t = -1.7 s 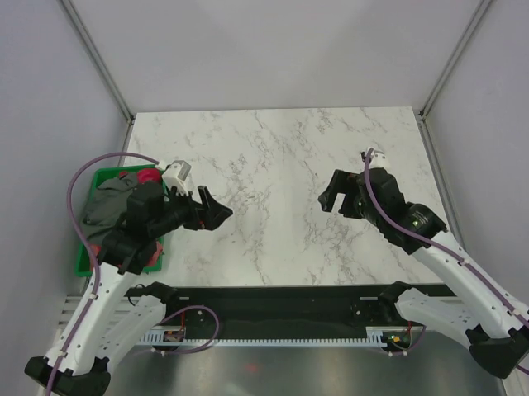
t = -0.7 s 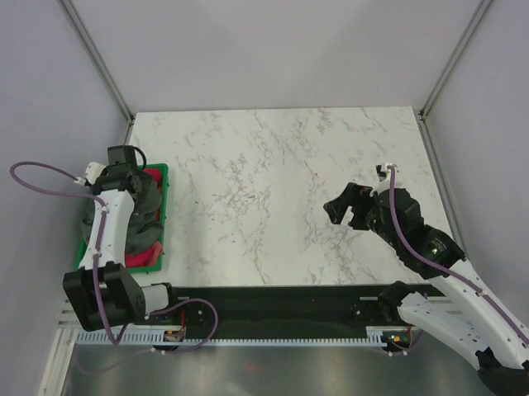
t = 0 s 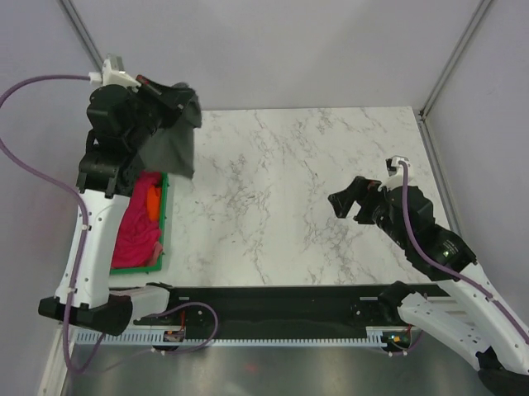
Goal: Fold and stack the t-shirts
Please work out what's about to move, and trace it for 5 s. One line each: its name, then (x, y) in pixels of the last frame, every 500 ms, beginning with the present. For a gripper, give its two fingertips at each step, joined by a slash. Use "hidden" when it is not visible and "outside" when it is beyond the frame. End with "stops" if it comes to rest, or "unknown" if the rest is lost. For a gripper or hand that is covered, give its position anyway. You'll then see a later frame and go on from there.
dark grey t-shirt: (165, 135) (289, 177) (349, 196) (349, 196) (348, 196) (340, 196) (331, 197) (324, 198) stops
robot's left gripper: (192, 90)/(192, 90) (263, 181)/(266, 179) (250, 219)/(267, 213) (264, 205)/(273, 202) (264, 197)/(264, 197) (241, 150)/(241, 150) (232, 164)/(232, 164) (240, 199)/(240, 199) (227, 190)/(242, 187) (232, 197)/(246, 193) (226, 198)/(240, 194)
robot's right gripper: (330, 196)/(355, 198) (342, 198)/(367, 204) (362, 192)/(384, 204) (405, 195)/(421, 212) (404, 218)/(406, 220) (427, 158)/(427, 158) (412, 179)/(412, 179) (381, 188)/(381, 188) (383, 170)/(391, 176) (377, 212)/(383, 220) (374, 213)/(380, 221)

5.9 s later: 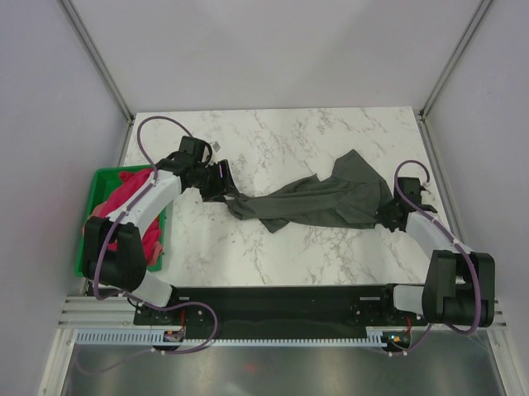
dark grey t-shirt: (326, 198) (330, 198) (331, 198) (331, 198) (331, 198) (331, 176) (337, 173) (327, 208) (313, 178) (347, 120) (346, 199)
robot's left gripper: (226, 199)/(239, 195) (219, 200)/(232, 194) (231, 204)/(241, 196) (239, 201)/(245, 196) (245, 197)/(245, 197) (234, 120)/(234, 120) (172, 127)/(172, 127) (187, 130)/(187, 130) (199, 94)/(199, 94) (184, 104)/(184, 104) (153, 141)/(153, 141)
robot's right gripper: (378, 218)/(378, 218) (408, 191)/(408, 191) (402, 205)/(402, 205) (398, 205)/(398, 205) (397, 206)/(397, 206) (418, 134)/(418, 134) (497, 138)/(497, 138) (457, 125)/(457, 125) (427, 75)/(427, 75) (457, 85)/(457, 85) outside

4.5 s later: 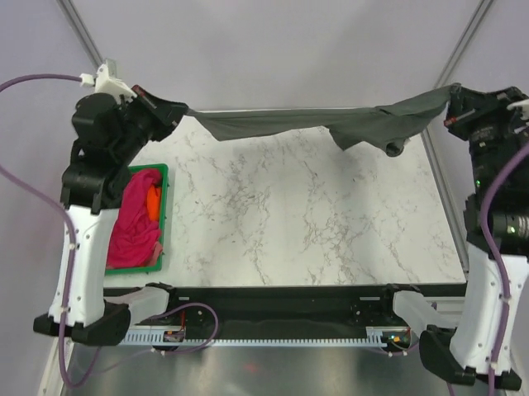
dark grey t-shirt: (347, 120) (346, 199) (304, 220) (295, 212) (296, 197) (296, 199) (296, 206) (296, 208) stops
robot's left gripper: (184, 104)/(184, 104) (153, 141)/(153, 141) (200, 146)/(200, 146) (210, 149)/(210, 149) (211, 139)/(211, 139) (211, 144)/(211, 144) (211, 164)/(211, 164) (212, 173)/(212, 173) (210, 177)/(210, 177) (202, 182)/(211, 179) (216, 176)/(224, 173)
robot's right gripper: (457, 85)/(457, 85) outside (399, 131)/(399, 131) (362, 131)/(362, 131) (354, 114)/(354, 114) (364, 128)/(364, 128) (371, 161)/(371, 161) (371, 176)/(371, 176) (372, 185)/(372, 185) (374, 196)/(377, 198) (367, 191)/(373, 195)

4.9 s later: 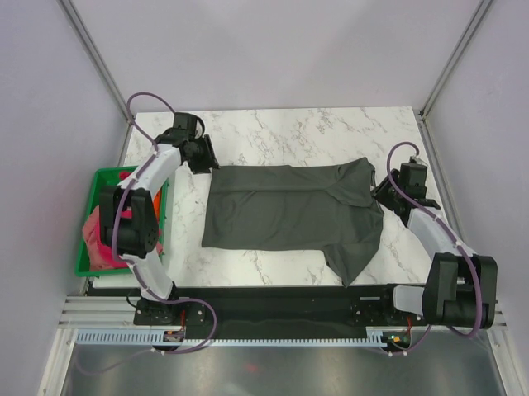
robot's left gripper: (210, 171)/(219, 168) (218, 186)/(225, 183) (224, 171)/(231, 168) (225, 172)/(231, 169) (224, 172)/(231, 169) (224, 172)/(231, 168) (224, 166)/(232, 162) (224, 173)/(233, 169) (223, 169)/(232, 163) (219, 163)/(230, 157) (219, 182)/(230, 175)
robot's right gripper: (372, 192)/(378, 196) (368, 185)/(376, 191) (366, 163)/(373, 167) (367, 165)/(372, 167) (377, 169)/(377, 169) (381, 176)/(381, 176) (381, 165)/(388, 170) (379, 169)/(380, 169) (386, 170)/(390, 174) (336, 169)/(341, 168) (328, 200)/(332, 198)

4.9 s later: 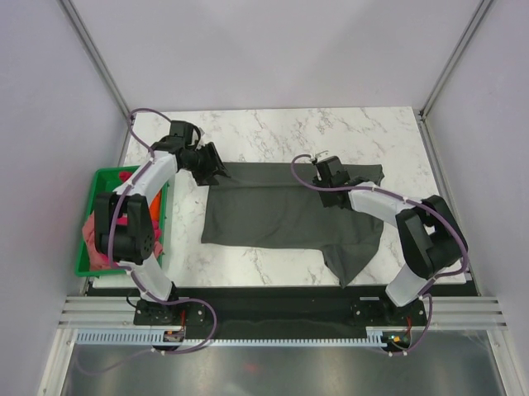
dark grey t-shirt: (298, 210) (298, 209) (298, 209) (298, 209) (298, 209) (298, 209) (298, 209) (298, 208) (299, 196) (301, 191) (301, 191)
robot's left gripper: (219, 182)/(230, 176) (219, 182)/(230, 175) (219, 182)/(230, 175) (217, 190)/(228, 183) (217, 192)/(229, 185) (217, 191)/(229, 185) (219, 181)/(230, 175) (223, 175)/(234, 170) (222, 162)/(233, 157) (215, 151)/(228, 144) (212, 193)/(224, 186)
robot's right gripper: (327, 199)/(332, 197) (334, 201)/(338, 200) (335, 198)/(338, 197) (332, 195)/(336, 194) (336, 195)/(336, 195) (331, 199)/(331, 199) (334, 187)/(342, 186) (368, 173)/(375, 175) (376, 160)/(382, 163) (380, 153)/(388, 157) (361, 231)/(367, 238)

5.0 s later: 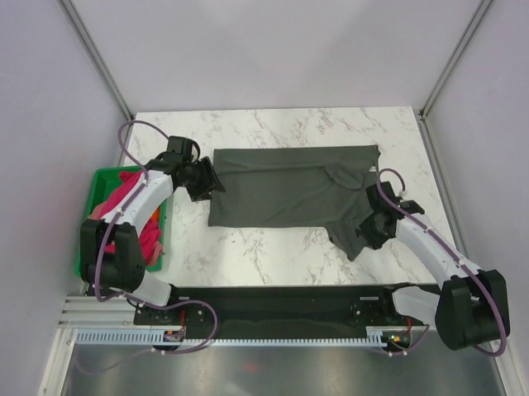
dark grey t-shirt: (301, 191) (301, 191) (301, 191) (301, 190) (301, 190) (301, 190) (301, 187) (299, 180) (298, 177) stops
robot's left gripper: (212, 197)/(224, 190) (215, 210)/(227, 204) (214, 217)/(225, 209) (218, 233)/(224, 226) (214, 231)/(221, 224) (211, 229)/(217, 223) (213, 212)/(213, 212) (217, 193)/(217, 193) (213, 183)/(213, 183) (214, 176)/(215, 175) (203, 175)/(209, 170)
robot's right gripper: (359, 237)/(365, 244) (352, 254)/(357, 261) (360, 256)/(360, 256) (363, 242)/(363, 242) (364, 239)/(364, 239) (364, 238)/(364, 238) (367, 224)/(367, 224) (364, 186)/(364, 186) (369, 169)/(369, 169) (364, 161)/(364, 161) (358, 159)/(358, 159)

